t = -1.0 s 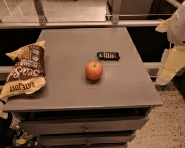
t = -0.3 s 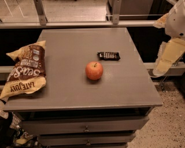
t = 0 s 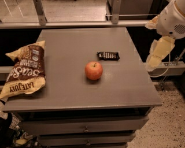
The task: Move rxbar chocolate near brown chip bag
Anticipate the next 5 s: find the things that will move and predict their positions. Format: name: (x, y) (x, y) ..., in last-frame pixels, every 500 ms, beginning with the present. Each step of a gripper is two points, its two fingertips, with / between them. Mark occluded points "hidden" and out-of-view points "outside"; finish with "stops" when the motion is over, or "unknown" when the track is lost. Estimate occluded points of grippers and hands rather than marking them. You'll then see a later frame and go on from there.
robot gripper with yellow fingers: (149, 69)/(146, 26) (139, 63)/(138, 28) (128, 58)/(131, 29) (124, 58)/(127, 31) (120, 59)/(124, 34) (117, 61)/(121, 37) (114, 64)/(117, 40) (111, 67)/(113, 43) (110, 67)/(112, 45) (108, 65)/(111, 45) (107, 60)/(109, 47)

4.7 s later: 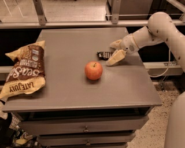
black rxbar chocolate bar: (108, 56) (109, 55) (109, 54) (108, 53) (105, 50) (101, 49) (93, 50) (83, 51) (75, 54) (69, 58) (62, 64)
robot gripper with yellow fingers: (108, 64)/(110, 45) (107, 58)/(108, 48) (107, 56)/(107, 48) (105, 55)/(105, 47) (102, 53)/(102, 45) (99, 52)/(99, 42) (91, 53)/(91, 43) (80, 55)/(80, 44) (73, 58)/(71, 47) (66, 63)/(64, 52) (60, 68)/(57, 57)

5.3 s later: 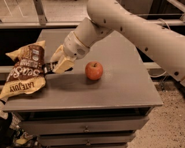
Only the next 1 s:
black rxbar chocolate bar: (58, 67) (57, 69) (57, 71)
robot gripper with yellow fingers: (55, 71)/(52, 60) (54, 73)/(51, 62) (54, 76)/(51, 64)

